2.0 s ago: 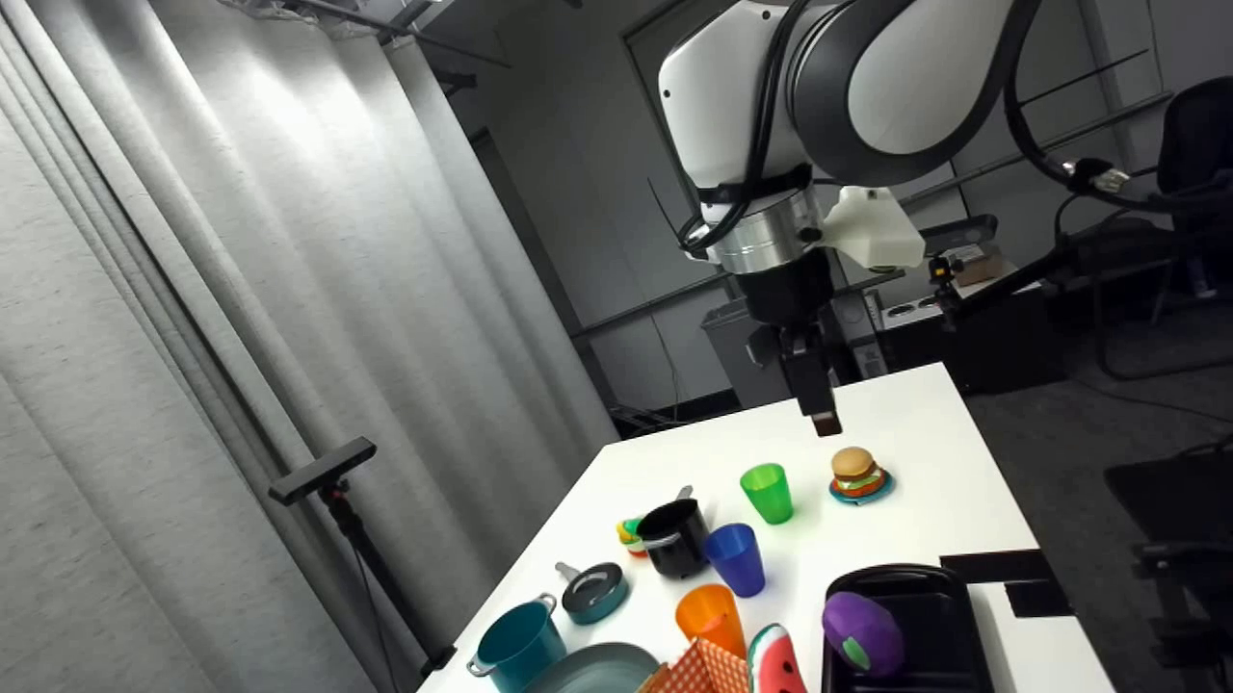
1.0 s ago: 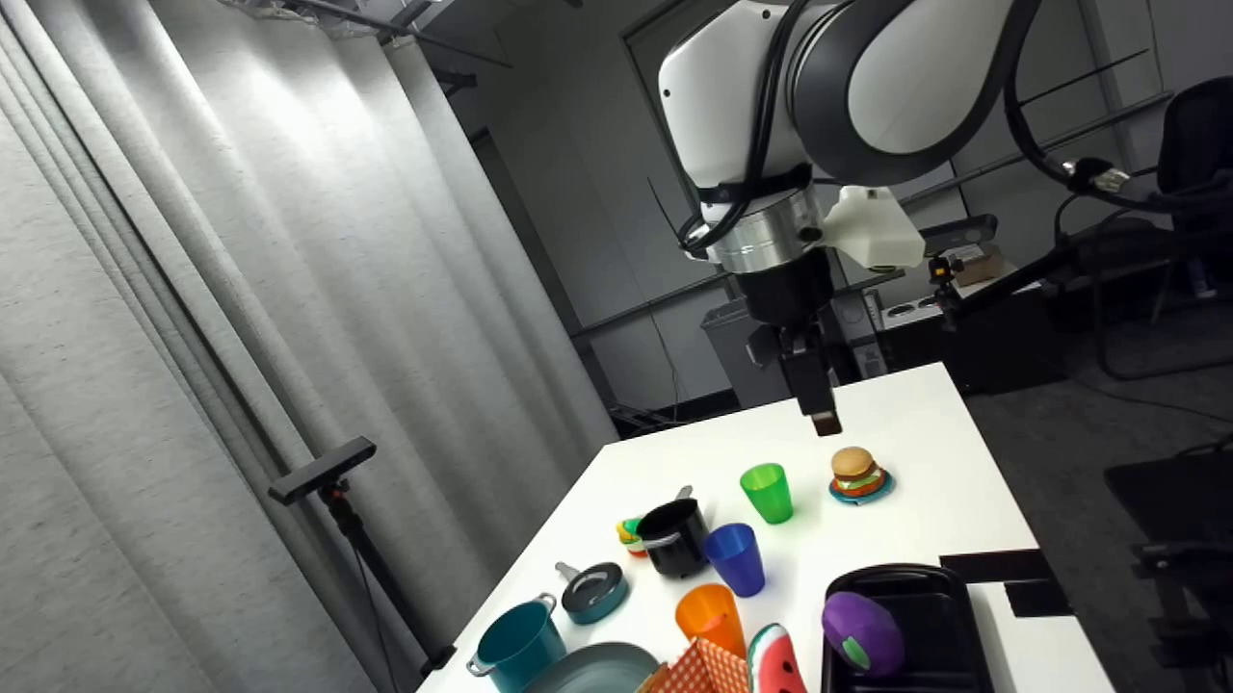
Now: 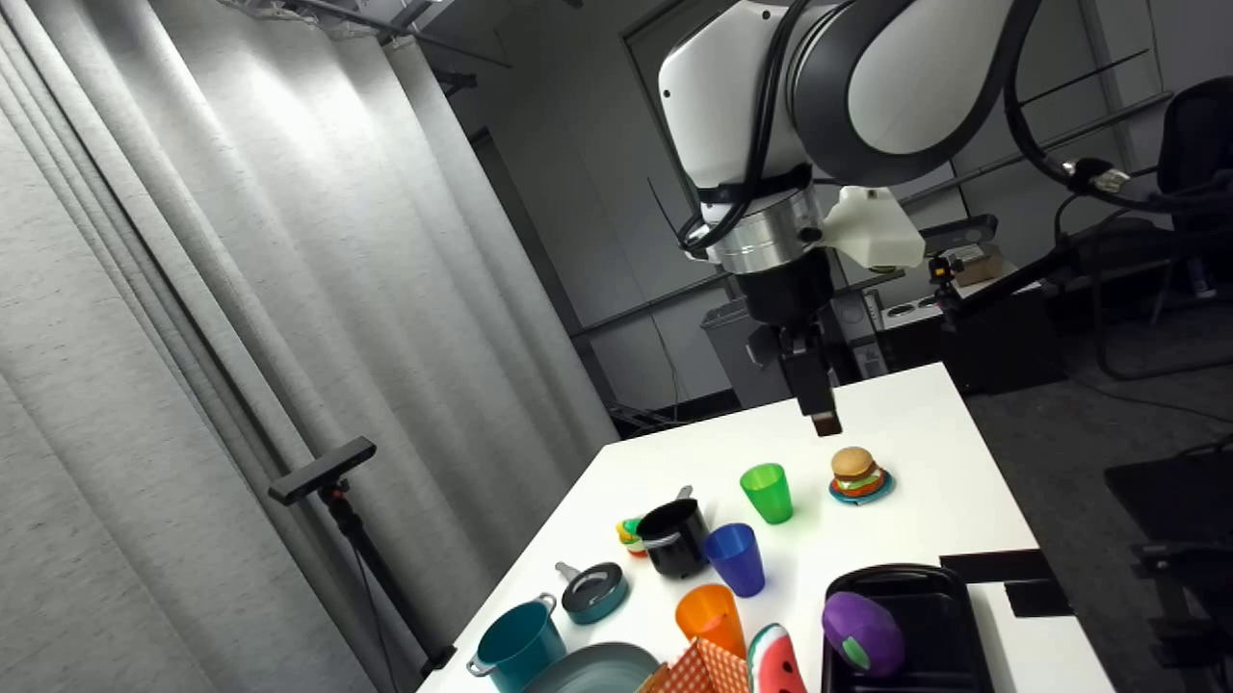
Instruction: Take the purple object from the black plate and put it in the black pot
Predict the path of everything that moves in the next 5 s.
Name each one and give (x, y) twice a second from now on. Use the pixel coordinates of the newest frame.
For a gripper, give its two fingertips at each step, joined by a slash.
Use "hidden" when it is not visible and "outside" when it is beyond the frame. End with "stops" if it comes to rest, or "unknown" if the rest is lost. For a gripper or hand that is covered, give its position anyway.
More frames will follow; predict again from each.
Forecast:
purple plush eggplant: (863, 633) (863, 633) (863, 633) (863, 633) (863, 633) (863, 633) (870, 637) (879, 641) (873, 639) (858, 632) (833, 621)
gripper: (819, 375)/(829, 428) (824, 388)/(836, 443) (837, 455)/(849, 517) (852, 514)/(863, 581) (873, 564)/(887, 636) (869, 588)/(880, 660) (858, 599)/(865, 670) (870, 610)/(878, 682) (884, 636)/(888, 676) (873, 640)/(875, 662) (830, 623)/(830, 645)

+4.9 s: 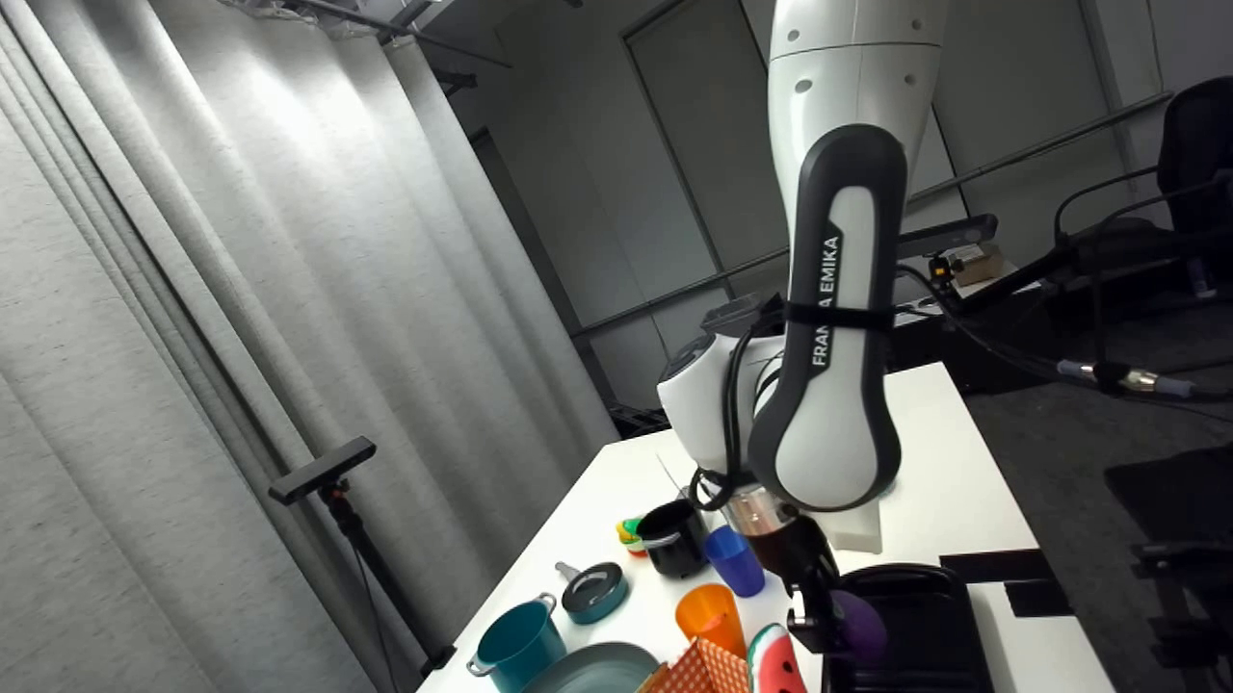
purple plush eggplant: (848, 628) (809, 599) (786, 571) (772, 556) (767, 552) (767, 553) (763, 553) (720, 529) (691, 517) (662, 505) (650, 497)
gripper: (845, 629)/(846, 651) (803, 603)/(801, 624) (786, 571)/(783, 590) (768, 555)/(764, 573) (768, 556)/(764, 574) (768, 556)/(764, 574) (765, 558)/(761, 576) (721, 529)/(717, 545) (691, 512)/(685, 527) (665, 499)/(657, 513) (651, 488)/(643, 501)

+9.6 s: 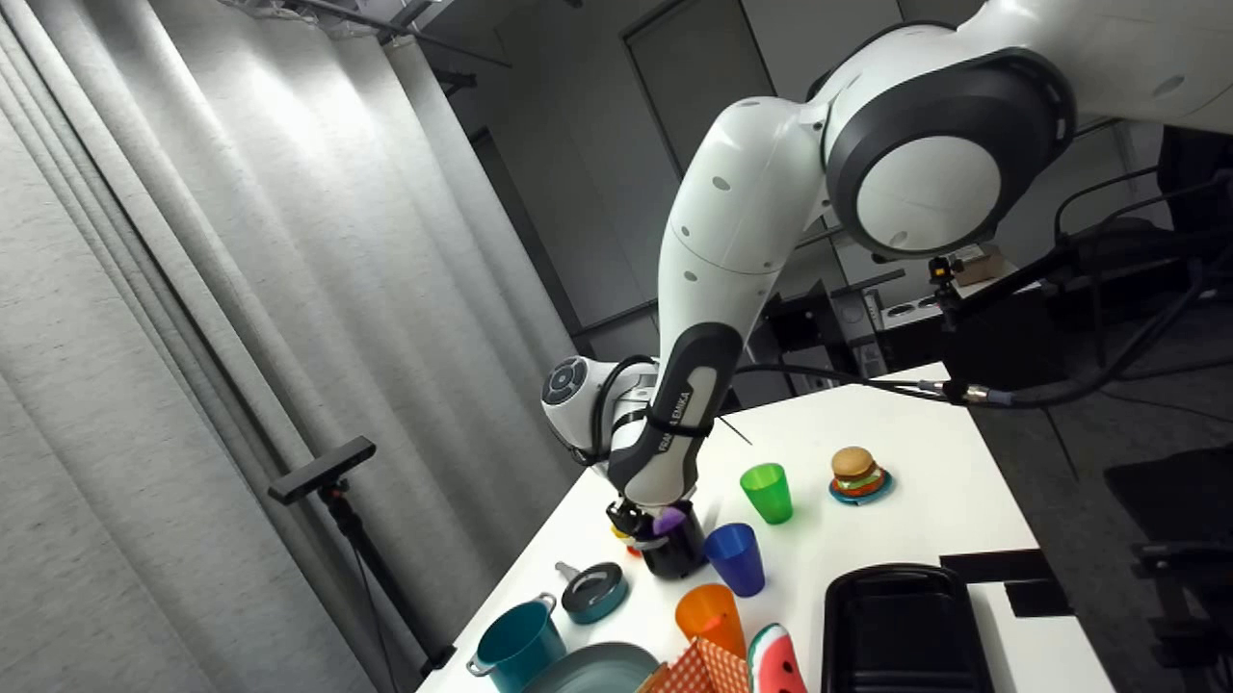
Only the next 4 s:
gripper: (670, 480)/(647, 526) (670, 477)/(646, 523) (661, 470)/(636, 515) (666, 466)/(639, 511) (696, 478)/(667, 526) (736, 494)/(708, 547) (760, 501)/(734, 559) (776, 494)/(751, 552) (785, 497)/(761, 556)

